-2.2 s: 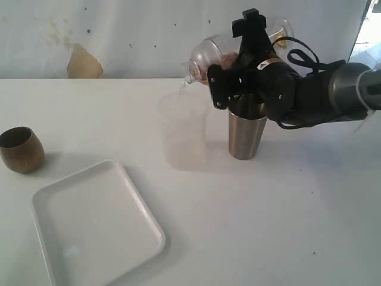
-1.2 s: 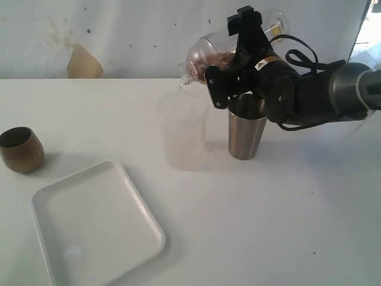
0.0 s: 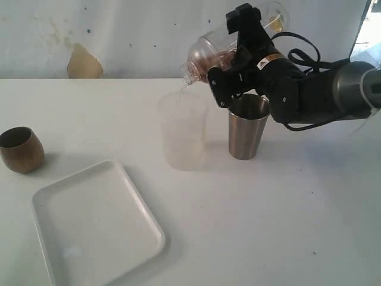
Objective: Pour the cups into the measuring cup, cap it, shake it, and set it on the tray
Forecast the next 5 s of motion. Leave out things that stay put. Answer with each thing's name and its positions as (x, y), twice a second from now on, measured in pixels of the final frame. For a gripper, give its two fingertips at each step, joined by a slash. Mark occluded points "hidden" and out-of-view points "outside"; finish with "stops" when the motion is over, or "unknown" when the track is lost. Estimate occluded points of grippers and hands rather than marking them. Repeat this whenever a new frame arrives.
clear plastic shaker: (236, 44) (233, 41) (232, 39) (232, 38) (232, 38) (236, 35) (236, 34) (234, 34) stops
robot's right gripper: (242, 55)/(231, 16) (240, 51)/(228, 13) (239, 47)/(226, 9) (238, 46)/(225, 8) (236, 46)/(223, 8) (246, 42)/(233, 5) (244, 39)/(229, 3) (240, 38)/(224, 3) (240, 38)/(224, 3) (240, 38)/(224, 3) (242, 38)/(227, 2)

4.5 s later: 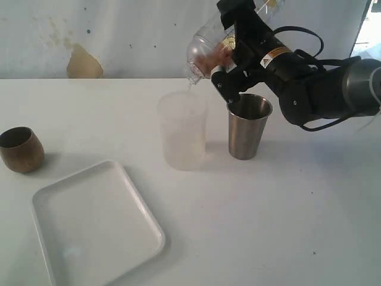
clear plastic shaker: (233, 34) (233, 33) (233, 32) (235, 33) (240, 34) (249, 29) (262, 12) (247, 7) (209, 31) (154, 52) (109, 99)
robot's right gripper: (240, 38)/(224, 3) (242, 38)/(227, 2) (241, 35)/(225, 0) (241, 35)/(225, 0) (250, 45)/(239, 7) (266, 29)/outside (259, 31)/outside (247, 33)/outside (197, 48)/(227, 7) (106, 52)/(140, 25) (77, 140)/(102, 98)

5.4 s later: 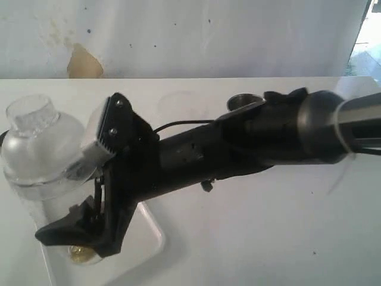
clear plastic shaker: (57, 179) (55, 175) (58, 178) (65, 176) (73, 177) stops
robot's right gripper: (43, 230)/(64, 174) (35, 217)/(57, 171) (47, 213)/(69, 173) (42, 212)/(70, 164) (35, 186)/(68, 137) (1, 102)/(56, 53) (117, 55)/(119, 52) outside outside outside outside

